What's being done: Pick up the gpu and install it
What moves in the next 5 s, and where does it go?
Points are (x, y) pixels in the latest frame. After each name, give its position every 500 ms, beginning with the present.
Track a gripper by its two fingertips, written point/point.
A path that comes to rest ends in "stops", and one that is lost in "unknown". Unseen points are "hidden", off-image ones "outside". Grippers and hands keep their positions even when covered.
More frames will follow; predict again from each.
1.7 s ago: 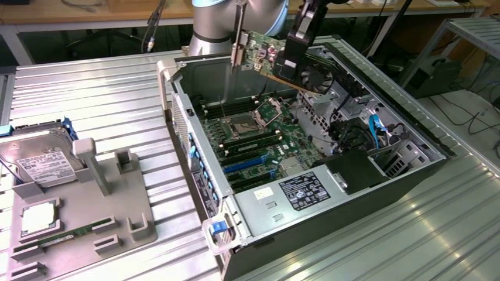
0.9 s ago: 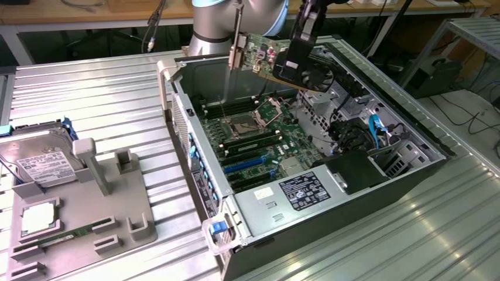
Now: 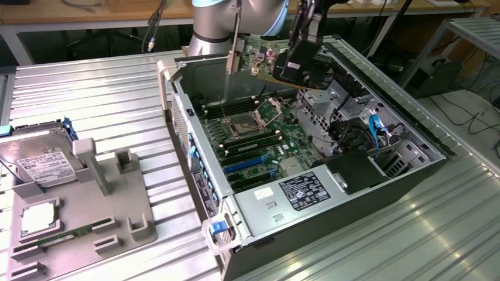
graphics card with black fan: (281, 61) (281, 61) (281, 62) (280, 63) (280, 63) (280, 64) (280, 65) (280, 66) (280, 69) (278, 79) (274, 100)
gripper: (288, 69)/(288, 76) (288, 70)/(288, 77) (287, 70)/(288, 77) (287, 70)/(289, 77) (286, 70)/(289, 78) (285, 71)/(290, 78) (285, 71)/(290, 78) (285, 71)/(290, 78) (287, 71)/(293, 78) (284, 78)/(289, 85) (277, 100)/(282, 107)

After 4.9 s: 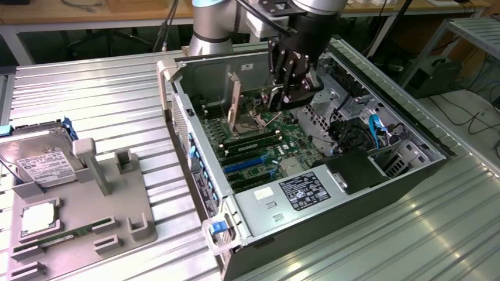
graphics card with black fan: (274, 99) (273, 103) (272, 106) (270, 108) (269, 111) (265, 114) (261, 117) (260, 119) (259, 122) (258, 124) (256, 127)
gripper: (278, 97)/(283, 104) (277, 104)/(282, 111) (276, 107)/(281, 114) (275, 110)/(280, 117) (273, 112)/(277, 119) (272, 115)/(276, 122) (266, 118)/(270, 125) (263, 121)/(267, 128) (263, 124)/(267, 131) (261, 126)/(265, 133) (262, 128)/(266, 136)

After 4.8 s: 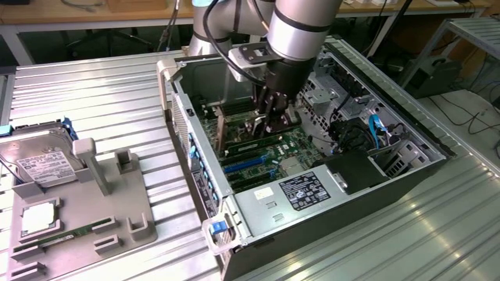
graphics card with black fan: (257, 126) (256, 128) (254, 131) (253, 134) (252, 137) (250, 139) (249, 141) (248, 143) (247, 146) (246, 148) (245, 151)
gripper: (261, 127)/(265, 135) (261, 130)/(265, 137) (260, 133)/(264, 140) (258, 135)/(262, 143) (257, 138)/(261, 145) (257, 140)/(261, 148) (256, 142)/(260, 149) (255, 145)/(259, 152) (255, 146)/(258, 154) (253, 147)/(257, 154) (252, 150)/(256, 157)

